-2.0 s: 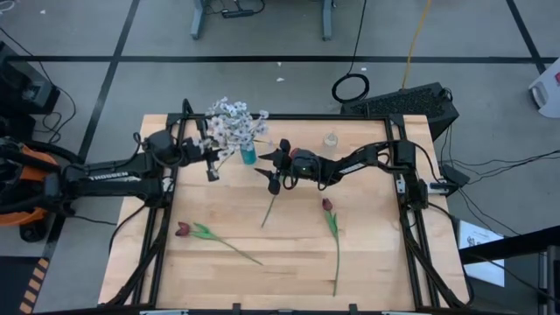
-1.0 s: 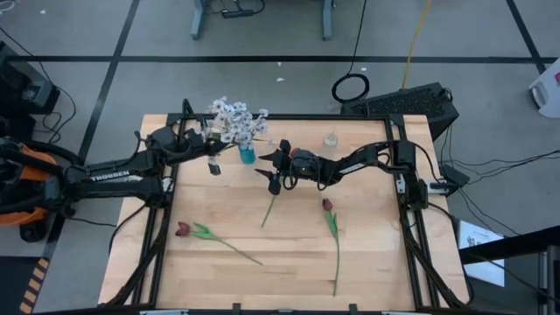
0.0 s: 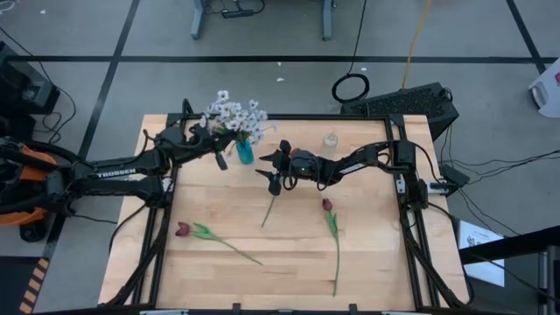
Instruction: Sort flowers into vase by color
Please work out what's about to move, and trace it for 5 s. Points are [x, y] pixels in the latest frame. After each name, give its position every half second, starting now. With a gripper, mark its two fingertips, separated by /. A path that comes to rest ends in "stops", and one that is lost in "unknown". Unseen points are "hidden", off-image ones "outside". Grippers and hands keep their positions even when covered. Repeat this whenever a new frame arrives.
white flower bunch: [235, 120] [234, 120] [236, 119] [238, 120] [238, 121] [234, 123] [227, 123] [225, 123] [226, 127] [227, 130] [228, 133]
teal vase: [244, 152] [243, 153] [243, 154] [244, 154] [246, 154] [243, 154] [237, 155] stops
robot's left gripper: [240, 130]/[240, 131] [239, 129]/[240, 129] [244, 133]/[245, 133] [244, 134]/[246, 138] [243, 133]/[247, 142] [239, 130]/[245, 144] [234, 127]/[241, 145] [234, 130]/[241, 148] [236, 137]/[243, 156] stops
robot's right gripper: [255, 169]/[258, 159] [255, 170]/[258, 159] [256, 171]/[259, 160] [256, 172]/[259, 161] [256, 172]/[259, 161] [257, 173]/[260, 162] [257, 173]/[260, 162] [252, 160]/[256, 150] [252, 153]/[256, 143] [239, 151]/[243, 140] [239, 155]/[241, 145]

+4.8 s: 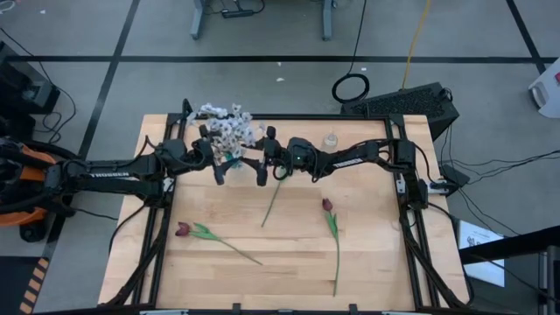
white flower bunch: [227, 132] [229, 135] [225, 135] [221, 136] [219, 138] [216, 137] [212, 133] stops
teal vase: [233, 157] [234, 157] [231, 157] [228, 158] [227, 159] [225, 160] stops
robot's left gripper: [236, 137]/[243, 157] [238, 141]/[242, 154] [234, 140]/[241, 159] [231, 144]/[237, 163] [228, 149]/[232, 165] [222, 143]/[228, 160] stops
robot's right gripper: [238, 156]/[241, 145] [239, 154]/[241, 146] [239, 155]/[241, 147] [239, 155]/[241, 147] [240, 155]/[242, 148] [240, 154]/[242, 146] [237, 156]/[240, 148] [221, 165]/[225, 152] [219, 163]/[225, 147] [215, 164]/[220, 147] [210, 162]/[214, 147]

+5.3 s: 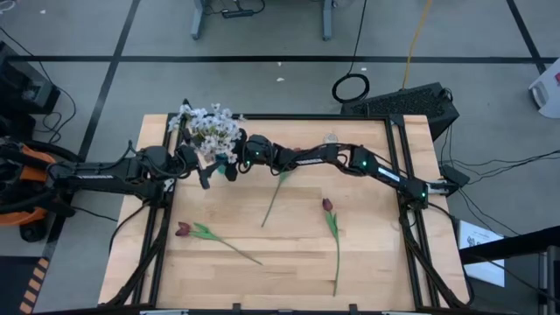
white flower bunch: [212, 131] [213, 130] [214, 127] [217, 124] [217, 123] [215, 122] [214, 121] stops
teal vase: [221, 162] [221, 162] [226, 157] [228, 152] stops
robot's left gripper: [221, 141]/[228, 158] [221, 141]/[228, 158] [220, 137]/[228, 155] [225, 141]/[231, 159] [223, 145]/[229, 162] [219, 150]/[224, 167] [213, 152]/[218, 169] [210, 146]/[215, 165] [212, 148]/[216, 165] [218, 151]/[222, 169] [220, 159]/[222, 170]
robot's right gripper: [212, 156]/[215, 146] [213, 155]/[215, 147] [219, 148]/[222, 141] [223, 145]/[226, 138] stops

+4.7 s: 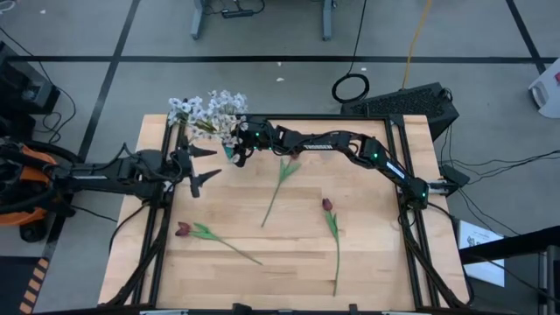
white flower bunch: [213, 117] [213, 117] [214, 117] [214, 117] [215, 116] [218, 109] [220, 106] [221, 105] [224, 105] stops
teal vase: [229, 150] [229, 150] [229, 150] [229, 150] [230, 148] [233, 141] [235, 138] [235, 137] [238, 137] stops
robot's left gripper: [218, 153]/[222, 170] [220, 160]/[221, 170] [221, 166]/[221, 177] [220, 170]/[221, 176] [217, 163]/[218, 168] [217, 163]/[218, 168] [215, 154]/[217, 158] [207, 142]/[209, 146] [212, 143]/[215, 146] [217, 144]/[220, 147] [216, 143]/[219, 146]
robot's right gripper: [227, 145]/[229, 139] [227, 145]/[229, 139] [227, 145]/[229, 138] [226, 145]/[229, 138] [226, 144]/[229, 137] [232, 134]/[235, 128] [234, 133]/[237, 127] [234, 133]/[238, 127] [236, 133]/[239, 127] [234, 140]/[241, 127] [238, 142]/[245, 128]

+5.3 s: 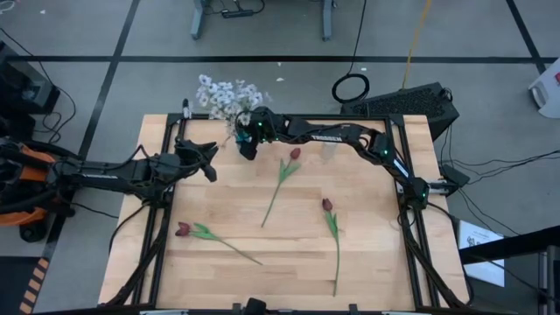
teal vase: [242, 138] [242, 139] [242, 140] [240, 144] [239, 147] stops
robot's left gripper: [216, 143]/[220, 146] [217, 143]/[220, 146] [217, 143]/[220, 146] [217, 143]/[220, 146] [219, 143]/[222, 146] [225, 144]/[228, 147] [224, 145]/[227, 148] [224, 145]/[227, 148] [224, 145]/[227, 148] [228, 152]/[231, 155] [227, 170]/[229, 173]
robot's right gripper: [238, 143]/[245, 129] [239, 145]/[246, 128] [239, 145]/[246, 128] [238, 147]/[246, 128] [237, 154]/[242, 134] [236, 158]/[240, 137] [237, 159]/[241, 138] [240, 157]/[244, 136] [247, 160]/[251, 140] [264, 164]/[267, 143] [284, 176]/[284, 156]

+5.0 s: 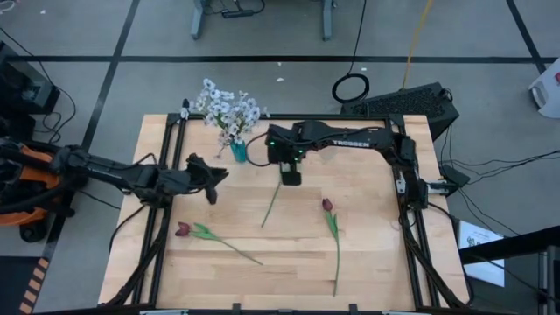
robot's left gripper: [227, 170]/[229, 173] [228, 177]/[228, 182] [243, 185]/[244, 190] [258, 185]/[260, 190] [264, 187]/[265, 191] [276, 197]/[277, 202] [292, 197]/[294, 201] [286, 183]/[293, 190] [278, 179]/[286, 186] stops
robot's right gripper: [284, 176]/[284, 156] [310, 177]/[314, 156] [324, 172]/[332, 153] [325, 171]/[328, 164] [322, 184]/[323, 181] [317, 188]/[319, 185] [318, 192]/[320, 188] [320, 197]/[321, 194] [320, 198]/[321, 195] [320, 192]/[321, 189] [320, 193]/[322, 189]

